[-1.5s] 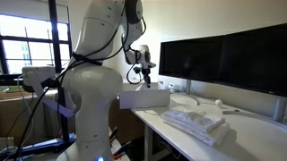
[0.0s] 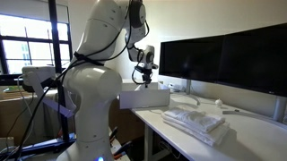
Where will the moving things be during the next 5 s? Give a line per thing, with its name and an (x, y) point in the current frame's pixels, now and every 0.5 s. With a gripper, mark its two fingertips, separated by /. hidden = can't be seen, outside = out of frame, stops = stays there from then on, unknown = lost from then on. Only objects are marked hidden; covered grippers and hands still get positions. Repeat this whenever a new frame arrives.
white cloth: (145, 91) (148, 85) (152, 79) (157, 72) (165, 63) (173, 58) (179, 59) (179, 62) (178, 67) (176, 74) (176, 77)
gripper: (146, 88)/(145, 87) (145, 83)/(145, 83) (151, 70)/(150, 70) (157, 59)/(156, 60) (166, 48)/(165, 48) (174, 44)/(173, 44) (182, 45)/(181, 45) (182, 48)/(181, 48) (181, 53)/(180, 53) (181, 59)/(180, 59) (179, 61)/(179, 61)

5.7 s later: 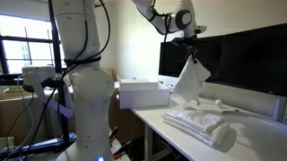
white cloth: (191, 81) (188, 79) (185, 78) (187, 80) (188, 89) (192, 104) (197, 117) (200, 122) stops
gripper: (195, 63)/(194, 63) (191, 72)/(191, 71) (189, 63)/(189, 62) (190, 60)/(190, 59) (195, 75)/(195, 73) (193, 100)/(194, 99) (201, 131)/(204, 130) (205, 145)/(217, 136) (219, 130)/(230, 111) (231, 67)/(233, 53) (267, 51)/(250, 42)

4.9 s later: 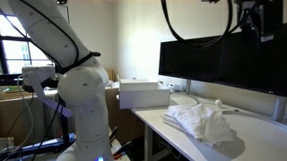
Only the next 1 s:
gripper: (262, 51)/(248, 42) (277, 49)/(249, 44) (274, 47)/(240, 44)

